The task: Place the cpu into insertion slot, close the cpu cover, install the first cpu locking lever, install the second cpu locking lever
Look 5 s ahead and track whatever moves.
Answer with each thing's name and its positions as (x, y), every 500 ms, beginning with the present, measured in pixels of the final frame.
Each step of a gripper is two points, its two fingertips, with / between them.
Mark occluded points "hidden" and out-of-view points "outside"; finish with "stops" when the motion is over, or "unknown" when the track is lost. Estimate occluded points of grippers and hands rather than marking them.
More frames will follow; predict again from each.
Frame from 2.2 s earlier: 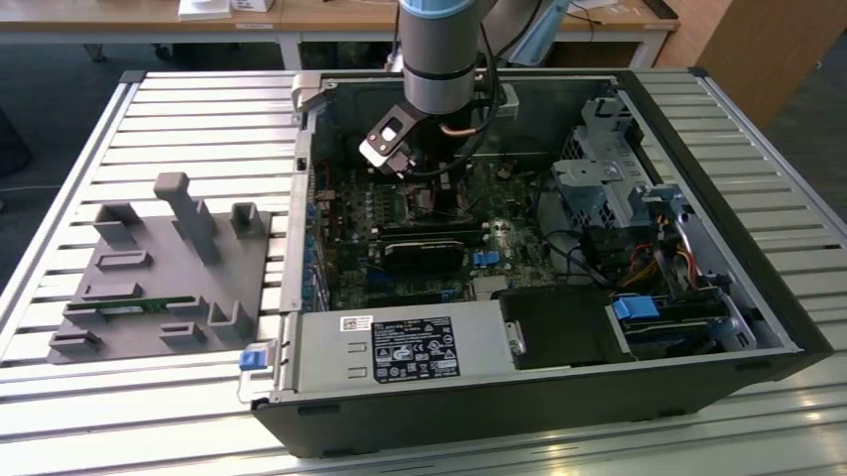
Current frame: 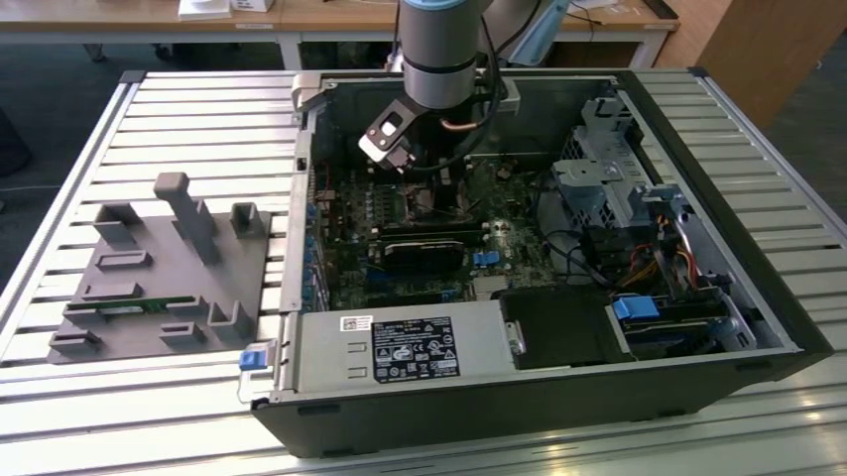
gripper: (440, 213)/(435, 186) (439, 207)/(435, 191) (437, 202)/(436, 195) (437, 198)/(437, 198) (437, 198)/(437, 198) (437, 197)/(437, 197) (437, 197)/(437, 197) (437, 196)/(437, 196) (437, 196)/(437, 195) stops

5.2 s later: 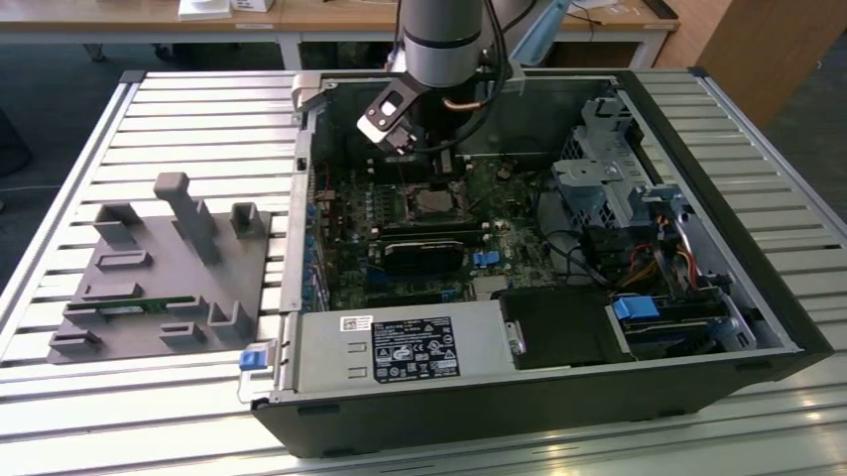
gripper: (438, 188)/(438, 188) (438, 185)/(438, 184) (439, 182)/(439, 181) (439, 179)/(439, 179) (439, 176)/(439, 175) (440, 171)/(440, 171) (438, 168)/(438, 168) (438, 169)/(438, 168) (444, 171)/(444, 171) (449, 169)/(449, 169) (450, 168)/(450, 167)

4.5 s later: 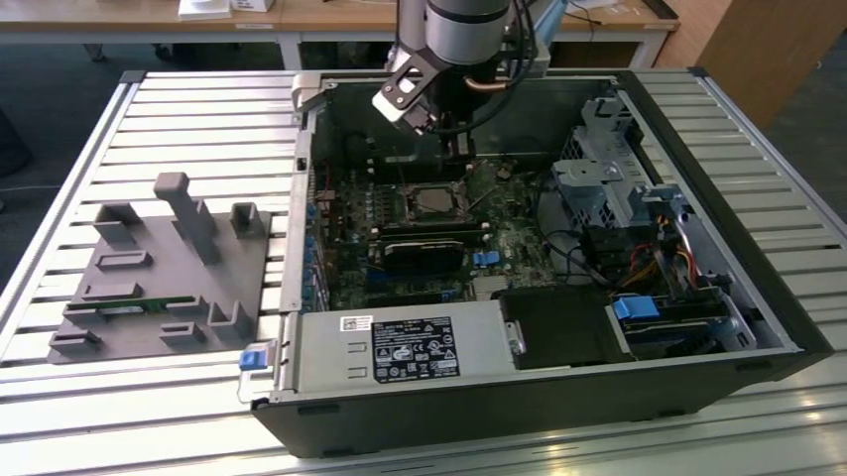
gripper: (449, 169)/(449, 169) (450, 168)/(450, 167) (455, 166)/(455, 166) (460, 165)/(460, 164) (472, 164)/(472, 164) (475, 165)/(475, 165) (485, 166)/(485, 165) (494, 166)/(493, 165) (501, 165)/(501, 165) stops

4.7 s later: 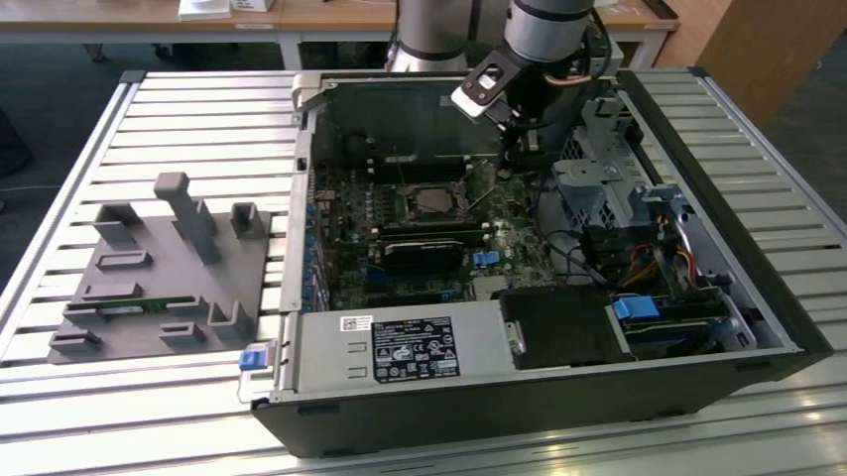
cpu locking lever: (480, 200) (480, 200) (480, 200) (480, 199) (477, 197) (474, 194) (471, 192) (467, 189) (463, 189) stops
gripper: (505, 167)/(505, 167) (505, 171)/(505, 171) (503, 172)/(503, 172) (501, 173)/(501, 172) (496, 173)/(496, 172) (490, 173)/(490, 173) (484, 173)/(484, 173) (478, 174)/(478, 173) (471, 174)/(471, 174) (465, 175)/(465, 174) (462, 178)/(462, 177)

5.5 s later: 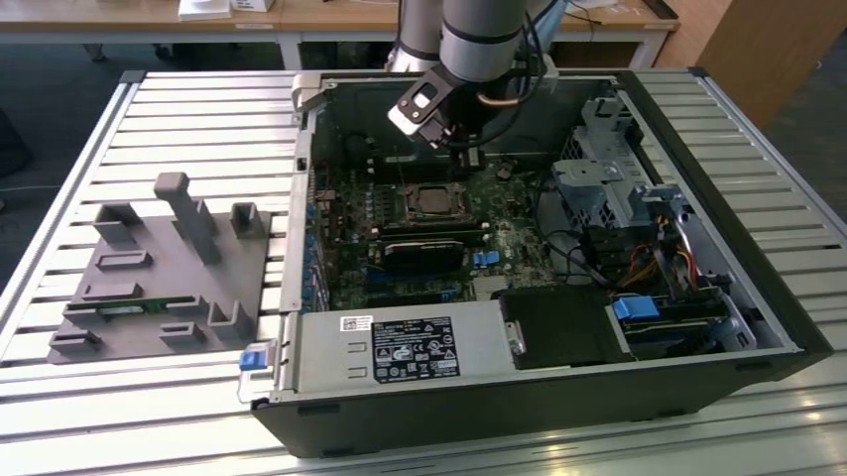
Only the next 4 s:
cpu locking lever: (454, 189) (451, 190) (450, 190) (449, 190) (447, 192) (444, 193) (443, 195) (440, 198) (438, 200)
gripper: (456, 180)/(456, 180) (450, 184)/(450, 183) (449, 188)/(449, 187) (447, 189)/(447, 188) (442, 190)/(442, 189) (439, 192)/(439, 192) (436, 195)/(436, 194) (432, 196)/(432, 196) (427, 197)/(427, 196)

